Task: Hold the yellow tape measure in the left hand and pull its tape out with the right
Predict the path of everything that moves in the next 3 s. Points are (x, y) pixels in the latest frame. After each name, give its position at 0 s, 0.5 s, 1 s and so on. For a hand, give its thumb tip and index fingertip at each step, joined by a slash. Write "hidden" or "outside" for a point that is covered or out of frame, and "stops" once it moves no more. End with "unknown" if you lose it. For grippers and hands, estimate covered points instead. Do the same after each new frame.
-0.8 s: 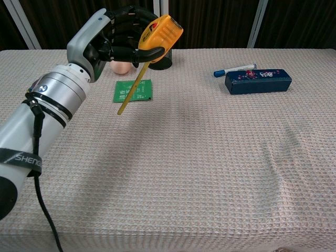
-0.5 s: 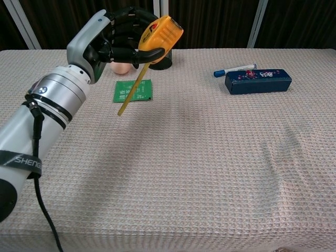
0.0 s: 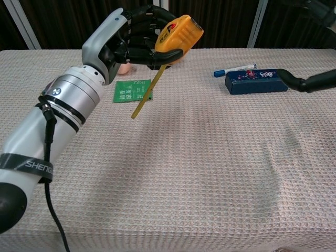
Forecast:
yellow tape measure: (178, 40) (183, 44) (185, 46) (184, 46) (183, 44) (183, 41) (177, 44)
left robot hand: (181, 53)/(177, 23) (186, 57)/(182, 28) (189, 59)/(185, 30) (187, 59)/(183, 30) (186, 57)/(182, 28) (186, 54)/(182, 25) (179, 58)/(176, 29)
right robot hand: (279, 72)/(286, 1) (227, 53)/(239, 0) (204, 41)/(214, 0) (200, 31)/(204, 8) (204, 19)/(203, 9) (207, 10)/(204, 3) outside

